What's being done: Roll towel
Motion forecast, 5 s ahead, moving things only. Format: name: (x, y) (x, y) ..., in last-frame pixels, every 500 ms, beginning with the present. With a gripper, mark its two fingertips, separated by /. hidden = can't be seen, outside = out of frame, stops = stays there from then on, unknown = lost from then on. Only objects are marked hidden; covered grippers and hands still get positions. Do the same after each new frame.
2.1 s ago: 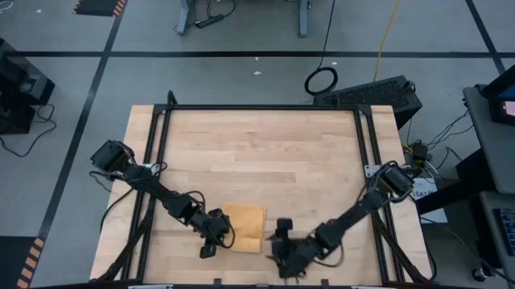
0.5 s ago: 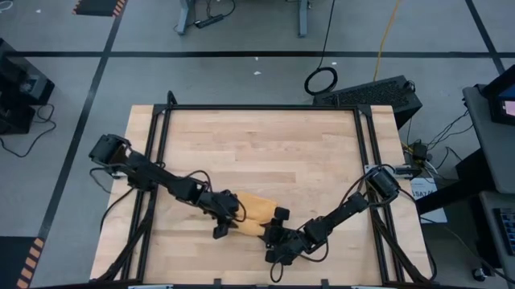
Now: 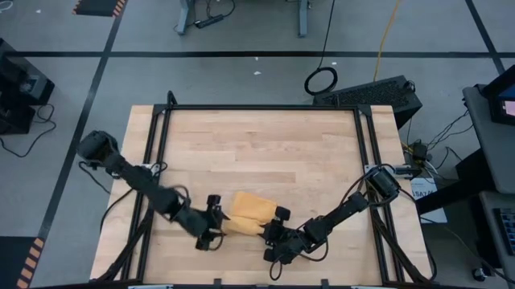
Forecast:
yellow-orange towel: (250, 214) (250, 216) (249, 219) (249, 225) stops
robot's left gripper: (231, 220)/(227, 234) (235, 219)/(230, 238) (232, 229)/(231, 233) (231, 235)/(230, 239) (234, 237)/(233, 240) (233, 235)/(233, 238) (230, 231)/(228, 242) (225, 232)/(221, 247) (226, 233)/(223, 246) (228, 225)/(224, 238) (229, 228)/(227, 233)
robot's right gripper: (260, 233)/(261, 228) (259, 236)/(261, 231) (259, 237)/(260, 231) (263, 251)/(264, 236) (259, 250)/(260, 237) (259, 240)/(261, 231) (257, 239)/(259, 233) (256, 242)/(258, 237) (256, 243)/(258, 238) (255, 243)/(257, 238) (258, 244)/(260, 234)

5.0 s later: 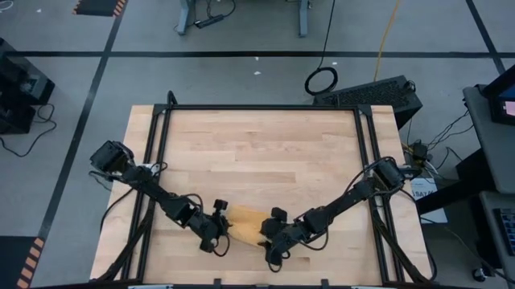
robot's right gripper: (258, 244)/(260, 234) (265, 260)/(265, 242) (259, 254)/(260, 238) (260, 246)/(263, 234) (262, 245)/(263, 241) (263, 245)/(264, 241) (263, 245)/(264, 240) (268, 248)/(269, 237) (260, 258)/(260, 243) (256, 244)/(259, 231) (257, 246)/(260, 232)

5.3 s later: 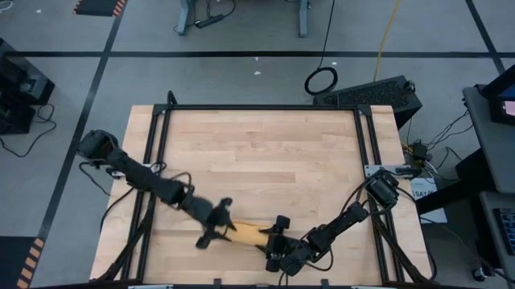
robot's left gripper: (236, 229)/(231, 239) (241, 243)/(240, 246) (239, 242)/(238, 243) (230, 233)/(230, 234) (234, 236)/(234, 236) (236, 231)/(236, 232) (237, 230)/(237, 231) (238, 230)/(238, 230) (241, 225)/(241, 226) (247, 217)/(247, 217) (246, 215)/(246, 216)
robot's right gripper: (257, 246)/(260, 232) (257, 246)/(260, 233) (257, 246)/(260, 233) (257, 246)/(260, 233) (257, 246)/(260, 233) (256, 245)/(261, 228) (251, 244)/(255, 234) (254, 235)/(255, 235) (257, 231)/(257, 231) (256, 232)/(256, 232) (255, 223)/(255, 223)

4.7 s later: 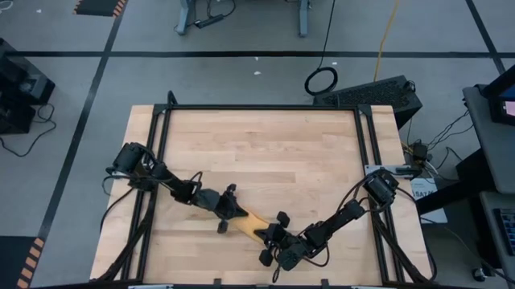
yellow-orange towel: (251, 225) (250, 225) (247, 227) (244, 231) stops
robot's left gripper: (247, 215)/(247, 216) (246, 216)/(246, 216) (242, 224)/(242, 225) (240, 229)/(240, 229) (233, 224)/(233, 225) (233, 227)/(233, 228) (232, 211)/(232, 212) (227, 197)/(227, 198) (226, 182)/(226, 183) (223, 178)/(223, 178) (218, 178)/(218, 178)
robot's right gripper: (255, 232)/(255, 232) (256, 221)/(256, 221) (255, 223)/(255, 223) (250, 226)/(250, 226) (252, 230)/(252, 230) (252, 230)/(252, 230) (279, 213)/(279, 213) (289, 205)/(289, 205) (301, 195)/(301, 195) (305, 191)/(305, 191) (309, 190)/(309, 190)

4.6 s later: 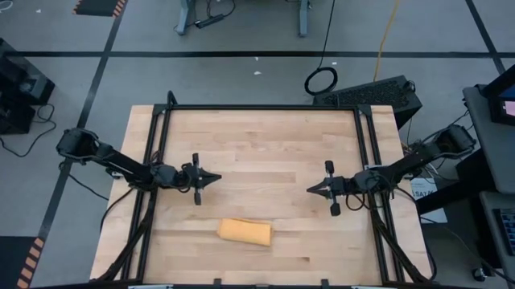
robot's left gripper: (222, 178)/(222, 178) (217, 177)/(217, 177) (210, 175)/(210, 175) (206, 173)/(206, 173) (204, 173)/(204, 173) (201, 171)/(201, 171) (201, 170)/(201, 170) (201, 164)/(201, 164) stops
robot's right gripper: (306, 190)/(306, 190) (310, 189)/(310, 189) (317, 185)/(317, 185) (325, 176)/(325, 176) stops

